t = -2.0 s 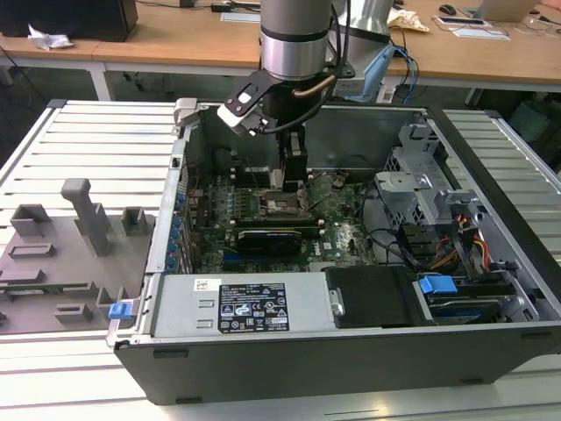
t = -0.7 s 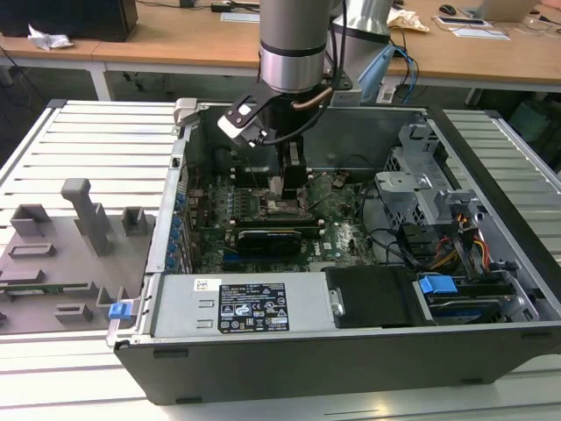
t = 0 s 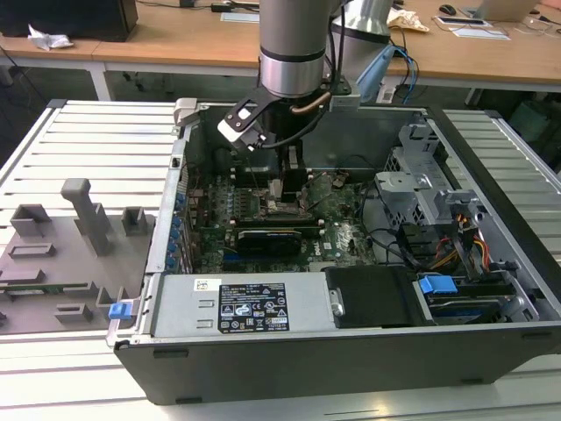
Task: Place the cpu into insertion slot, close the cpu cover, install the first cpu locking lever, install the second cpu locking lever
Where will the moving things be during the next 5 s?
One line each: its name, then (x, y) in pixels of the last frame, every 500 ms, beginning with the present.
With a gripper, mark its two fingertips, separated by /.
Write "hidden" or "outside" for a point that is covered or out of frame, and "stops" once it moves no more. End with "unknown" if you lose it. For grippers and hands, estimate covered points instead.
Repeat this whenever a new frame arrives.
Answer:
square silver CPU: (283, 189) (283, 191) (282, 195) (282, 196) (282, 197) (282, 198) stops
gripper: (288, 202)/(285, 183) (287, 205)/(286, 186) (286, 209)/(285, 190) (286, 209)/(284, 191) (284, 208)/(282, 190) (284, 211)/(282, 193) stops

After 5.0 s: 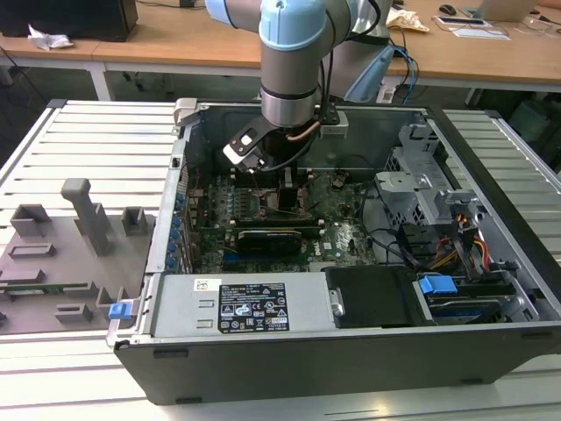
gripper: (284, 214)/(282, 196) (284, 215)/(282, 194) (284, 210)/(282, 192) (284, 205)/(283, 196) (283, 200)/(283, 199) (283, 199)/(283, 199) (284, 197)/(284, 197) (284, 195)/(284, 195) (284, 192)/(284, 192) (285, 186)/(285, 186) (286, 175)/(286, 175)

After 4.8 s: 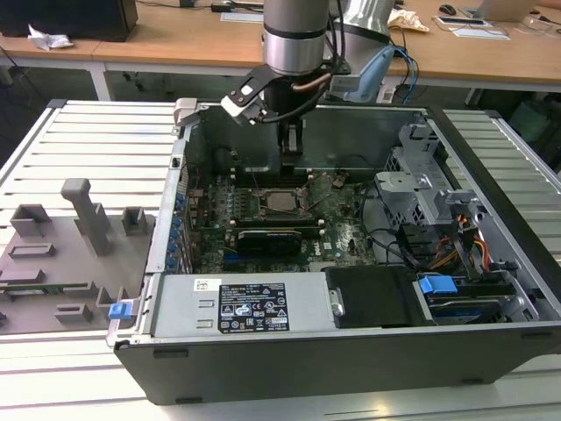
gripper: (286, 176)/(286, 176) (286, 177)/(286, 176) (288, 179)/(288, 179) (302, 180)/(302, 180) (308, 181)/(308, 181) (313, 180)/(312, 180) (316, 180)/(316, 180) (322, 180)/(321, 180) (326, 180)/(326, 179) (331, 179)/(331, 179) (336, 180)/(336, 179)

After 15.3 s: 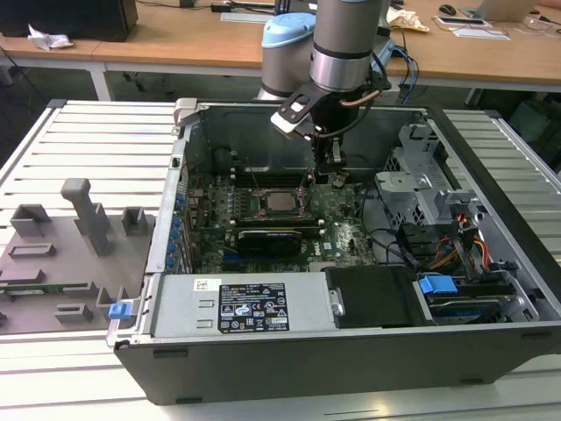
metal CPU socket cover: (304, 185) (304, 185) (302, 185) (293, 189) (285, 194) (284, 197) (283, 199) stops
gripper: (320, 184)/(320, 183) (319, 184)/(319, 183) (318, 184)/(318, 183) (315, 184)/(315, 184) (307, 185)/(307, 185) (302, 189)/(302, 189) (294, 190)/(294, 190) (287, 190)/(287, 190) (283, 191)/(283, 191) (279, 191)/(279, 191) (278, 190)/(278, 189)

